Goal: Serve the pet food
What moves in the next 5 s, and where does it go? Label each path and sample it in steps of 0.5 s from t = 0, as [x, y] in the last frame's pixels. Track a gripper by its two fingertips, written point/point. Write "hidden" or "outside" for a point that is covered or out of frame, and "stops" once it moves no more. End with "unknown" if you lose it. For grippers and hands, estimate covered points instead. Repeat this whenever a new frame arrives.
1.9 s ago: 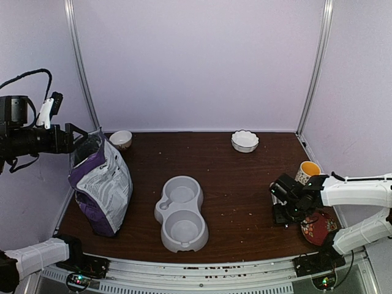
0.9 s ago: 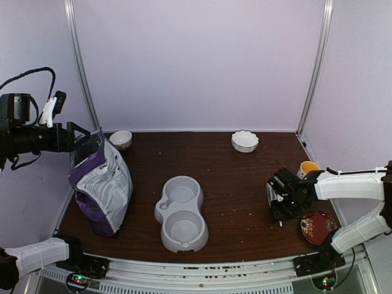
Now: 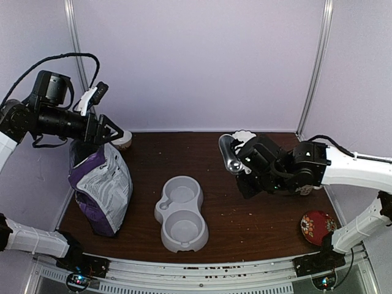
metal scoop: [231, 157] [205, 156] [191, 165] [180, 177] [176, 184] [176, 188] [177, 187] [175, 177] [171, 165] [169, 158] [168, 160]
robot's left gripper: [110, 132]/[123, 135] [142, 143]/[151, 146] [163, 150]/[170, 151] [172, 169]/[177, 171] [172, 178]/[173, 178] [168, 184]/[169, 184] [167, 180]/[167, 181] [163, 171]/[163, 172] [156, 158]/[156, 159] stops
robot's right gripper: [239, 181]/[241, 180] [220, 179]/[222, 177] [212, 187]/[213, 185] [204, 196]/[205, 194] [202, 199]/[203, 196] [191, 215]/[205, 193] [199, 211]/[221, 187] [207, 198]/[227, 185] [204, 191]/[215, 179] [200, 172]/[206, 165] [188, 172]/[191, 168]

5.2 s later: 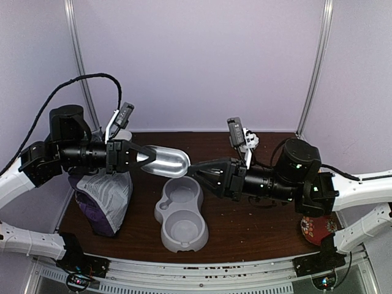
metal scoop: [168, 162] [168, 162] [167, 164] [165, 166] [162, 169] [163, 172] [175, 182] [179, 186] [180, 189] [183, 191] [187, 191]
robot's left gripper: [155, 157]/[155, 157] [154, 156]/[155, 157] [154, 159]/[155, 159] [154, 161]/[154, 162] [150, 164]/[150, 165] [125, 151]/[129, 154] [70, 129]/[81, 133] [47, 127]/[66, 132] [68, 142]/[83, 145] [76, 157]/[84, 158] [83, 160]/[84, 160]
robot's right gripper: [188, 171]/[191, 168] [188, 170]/[190, 169] [187, 173]/[189, 172] [186, 174]/[187, 174] [182, 177]/[183, 176] [182, 177]/[184, 176] [192, 186]/[194, 185] [196, 190]/[198, 189] [196, 192]/[199, 191] [199, 194]/[201, 193] [202, 196]/[204, 195]

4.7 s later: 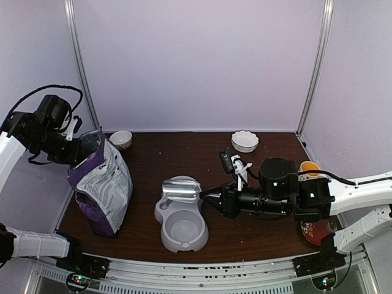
metal scoop: [184, 191] [190, 190] [200, 187] [203, 185] [208, 196] [207, 201] [202, 206] [180, 192] [151, 182] [145, 190] [137, 192]
purple and white pet food bag: [101, 183] [102, 180] [111, 164] [117, 143] [107, 149] [121, 171] [123, 174] [120, 171] [121, 172] [121, 175] [121, 176]
robot's left gripper: [79, 159]/[83, 160] [84, 154]/[85, 154] [97, 130]/[97, 130] [101, 109]/[101, 109] [97, 125]/[98, 126] [133, 171]/[133, 171] [143, 188]/[144, 188] [129, 165]/[130, 165] [129, 168]/[129, 168] [126, 173]/[126, 173] [125, 179]/[125, 179]
robot's right gripper: [201, 195]/[203, 194] [207, 194]/[209, 193] [215, 192]/[218, 191] [219, 189]/[221, 188] [223, 199]/[224, 198] [221, 203]/[223, 203] [217, 212]/[219, 212] [194, 195]/[197, 195] [159, 183]/[161, 183] [146, 188]/[149, 188] [149, 194]/[151, 194]

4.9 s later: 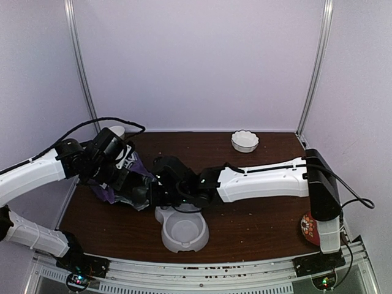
metal scoop: [140, 194] [128, 187] [122, 184] [117, 182] [114, 182] [112, 182] [114, 182] [117, 183] [120, 183] [128, 186] [135, 188]
robot's right gripper: [149, 195]/[151, 195] [144, 184]/[146, 184] [144, 183]/[146, 183] [144, 184]/[146, 184] [143, 188]/[146, 187] [139, 190]/[142, 189] [134, 191]/[136, 190] [135, 190]/[138, 189] [132, 189]/[135, 190] [133, 191]/[135, 192] [144, 192]/[146, 193]

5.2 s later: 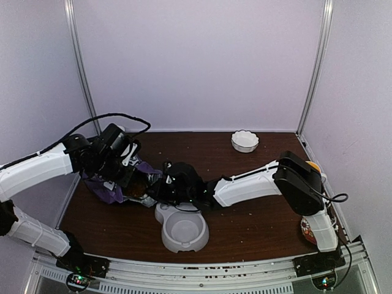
metal scoop: [137, 189] [142, 186] [141, 189] [140, 192] [141, 193] [143, 190] [146, 187] [151, 191] [164, 198] [179, 196] [188, 190]
purple and white pet food bag: [120, 175] [120, 176] [120, 176] [120, 177] [120, 177] [118, 177] [117, 176] [116, 176] [115, 174] [114, 169] [114, 168]
portion of brown kibble: [137, 189] [141, 186] [140, 189] [140, 192] [139, 194] [141, 191] [142, 188] [147, 193] [160, 201] [176, 198] [185, 192]
robot's left gripper: [131, 177]/[131, 177] [129, 177]/[129, 178] [128, 178]/[129, 179] [129, 180]/[129, 180] [126, 180]/[126, 180] [123, 178]/[123, 178] [117, 177]/[117, 177] [116, 176]/[117, 176] [114, 175]/[115, 175] [115, 165]/[115, 165] [115, 165]/[115, 165]
robot's right gripper: [147, 191]/[149, 192] [153, 187]/[155, 188] [154, 189]/[156, 189] [153, 192]/[156, 192] [151, 196]/[153, 197] [155, 191]/[157, 193] [159, 190]/[161, 191] [164, 193]/[165, 195] [180, 200]/[181, 202] [195, 199]/[196, 200] [204, 193]/[205, 194]

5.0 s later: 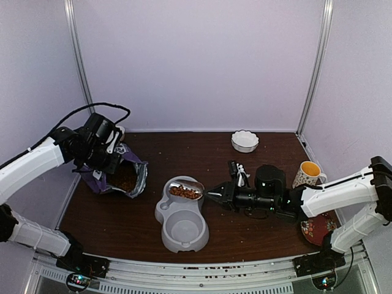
metal scoop: [188, 190] [196, 191] [200, 189] [201, 188] [202, 188] [203, 187] [199, 185] [199, 186] [197, 186] [188, 181] [163, 185]
purple and white pet food bag: [114, 168] [113, 171] [113, 172] [113, 172] [113, 172] [113, 172] [112, 173] [112, 173] [112, 173] [115, 174] [117, 175]
portion of brown kibble: [184, 192] [192, 193] [197, 191] [197, 191] [197, 192] [192, 194] [183, 196] [181, 197] [181, 197] [181, 197] hidden
robot's left gripper: [114, 165]/[115, 165] [113, 169]/[113, 169] [111, 171]/[111, 171] [112, 172]/[112, 172] [112, 172]/[112, 172] [112, 172]/[112, 172] [111, 172]/[111, 173] [111, 172]/[111, 173] [111, 172]/[111, 173] [117, 175]/[117, 175] [126, 176]/[126, 176]
robot's right gripper: [204, 193]/[205, 195] [209, 194]/[210, 195] [212, 191]/[214, 192] [213, 189]/[215, 190] [214, 190]/[216, 190] [214, 188]/[216, 189] [206, 186]/[209, 186] [203, 187]/[206, 186] [203, 188]/[206, 187] [193, 182]/[196, 182] [174, 187]/[176, 186]

